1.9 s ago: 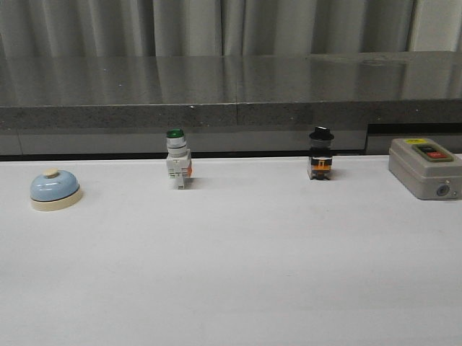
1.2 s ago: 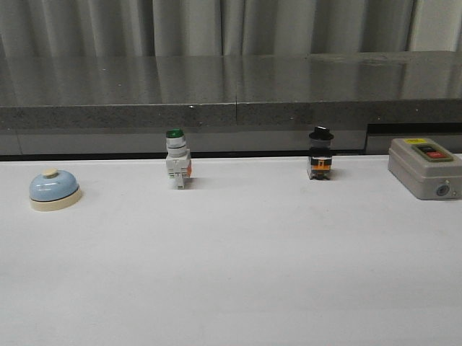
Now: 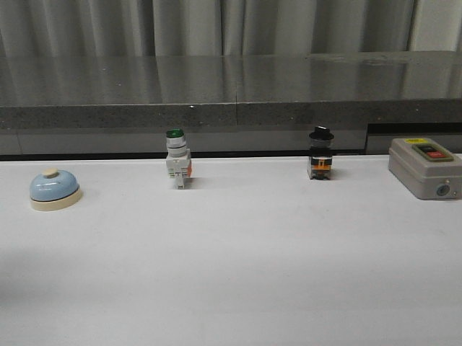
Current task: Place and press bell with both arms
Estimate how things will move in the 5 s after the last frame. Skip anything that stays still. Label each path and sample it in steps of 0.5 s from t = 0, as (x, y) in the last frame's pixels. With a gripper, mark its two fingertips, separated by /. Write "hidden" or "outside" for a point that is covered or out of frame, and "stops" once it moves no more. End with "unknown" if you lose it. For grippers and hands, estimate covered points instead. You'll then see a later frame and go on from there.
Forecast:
blue bell with cream base: (55, 190) (55, 190) (55, 190) (54, 190) (84, 186) (160, 178) (210, 184) (220, 211) (230, 237) (233, 242) (233, 241)
robot's left gripper: outside outside/(16, 94) (19, 149)/(70, 149) (31, 195)/(79, 196) (41, 195)/(74, 195) (116, 148)/(148, 152) (208, 212)/(242, 226) (216, 241)/(251, 257) (211, 239)/(259, 261) (207, 162)/(257, 173) (34, 48)/(88, 44)

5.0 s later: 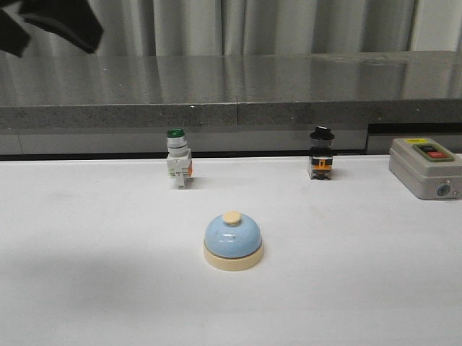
robot's left gripper: (34, 48)/(88, 44) outside outside outside outside stops

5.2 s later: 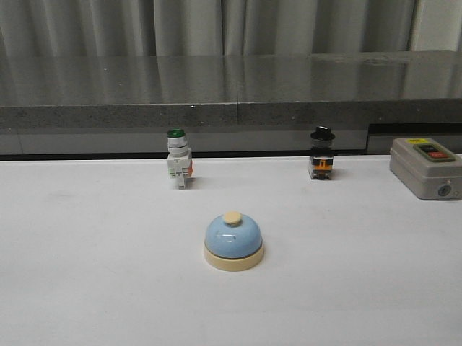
robot's right gripper: outside (315, 157)/(315, 157) (237, 196)/(237, 196) (234, 218)/(234, 218) (234, 173)/(234, 173) (370, 96)/(370, 96) outside outside stops

